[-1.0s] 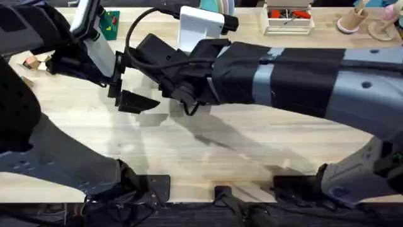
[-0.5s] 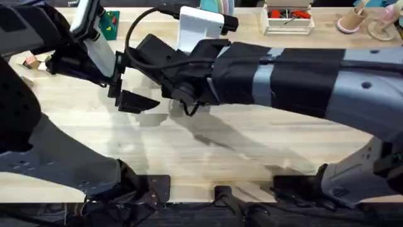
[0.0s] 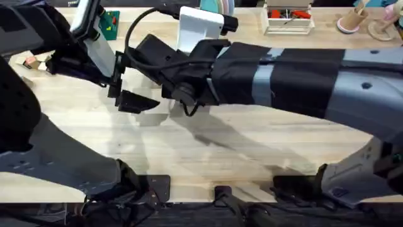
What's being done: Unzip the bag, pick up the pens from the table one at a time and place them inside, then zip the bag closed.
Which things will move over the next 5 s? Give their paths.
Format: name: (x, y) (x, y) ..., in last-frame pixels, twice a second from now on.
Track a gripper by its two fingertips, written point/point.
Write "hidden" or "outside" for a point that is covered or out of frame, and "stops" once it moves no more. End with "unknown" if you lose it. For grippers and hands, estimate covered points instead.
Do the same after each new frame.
robot's left gripper: (162, 74)/(161, 100) (162, 74)/(161, 100) (162, 74)/(161, 100) (162, 71)/(161, 98) (162, 71)/(161, 98) (175, 59)/(176, 86) (189, 58)/(191, 83) (190, 70)/(190, 77) (190, 74)/(190, 74) stops
robot's right gripper: (184, 86)/(186, 86) (185, 86)/(185, 86) (187, 70)/(188, 70) (191, 66)/(191, 66) (192, 65)/(192, 65) (192, 65)/(192, 65) (191, 67)/(191, 67) (190, 67)/(191, 67) (195, 68)/(195, 68) (222, 66)/(222, 66) (251, 58)/(251, 58)

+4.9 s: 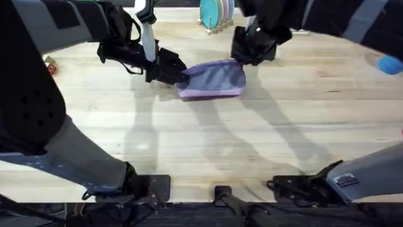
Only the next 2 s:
robot's left gripper: (191, 75)/(191, 75) (194, 77)/(194, 77) (195, 77)/(195, 77) (193, 78)/(193, 78) (191, 72)/(192, 83)
robot's right gripper: (246, 59)/(246, 59) (258, 59)/(258, 59) (260, 80)/(260, 80) (260, 71)/(278, 77) (247, 54)/(280, 56)

